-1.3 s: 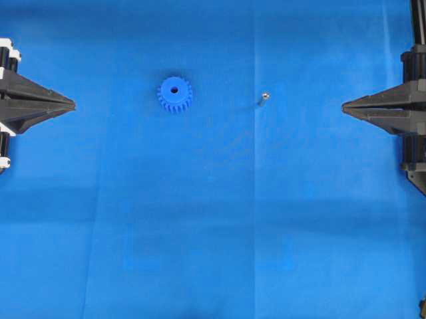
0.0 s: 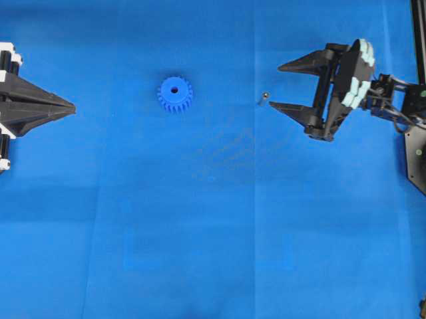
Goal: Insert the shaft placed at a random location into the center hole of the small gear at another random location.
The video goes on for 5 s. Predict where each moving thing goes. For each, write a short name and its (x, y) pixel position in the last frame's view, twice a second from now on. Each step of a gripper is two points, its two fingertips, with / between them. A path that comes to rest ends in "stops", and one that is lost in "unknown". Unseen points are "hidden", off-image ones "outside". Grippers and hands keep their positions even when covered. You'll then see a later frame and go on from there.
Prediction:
small metal shaft: (264, 99) (264, 99) (264, 99) (264, 92) (261, 87) (222, 81) (181, 75) (169, 79) (168, 83) (167, 80) (167, 79)
robot's right gripper: (267, 100)/(278, 67) (253, 105)/(264, 77) (256, 95)/(258, 92) (256, 90)/(257, 87) (257, 84)/(259, 81) (214, 75)/(216, 72) (162, 71)/(164, 67) (158, 73)/(159, 69) (159, 80)/(160, 77) (158, 79)/(159, 75) (155, 71)/(157, 67)

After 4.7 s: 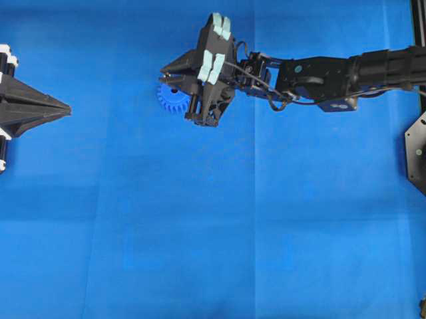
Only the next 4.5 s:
small metal shaft: (166, 78) (167, 80) (168, 81) (169, 78) (170, 78) (173, 83) (175, 88) stops
robot's right gripper: (155, 73)/(157, 69) (156, 74)/(157, 70) (161, 77)/(162, 73) (160, 69)/(161, 65) (159, 72)/(161, 69) (162, 81)/(163, 77) (164, 85)/(166, 81) (165, 90)/(170, 77) (159, 93)/(172, 63) (158, 84)/(171, 50)

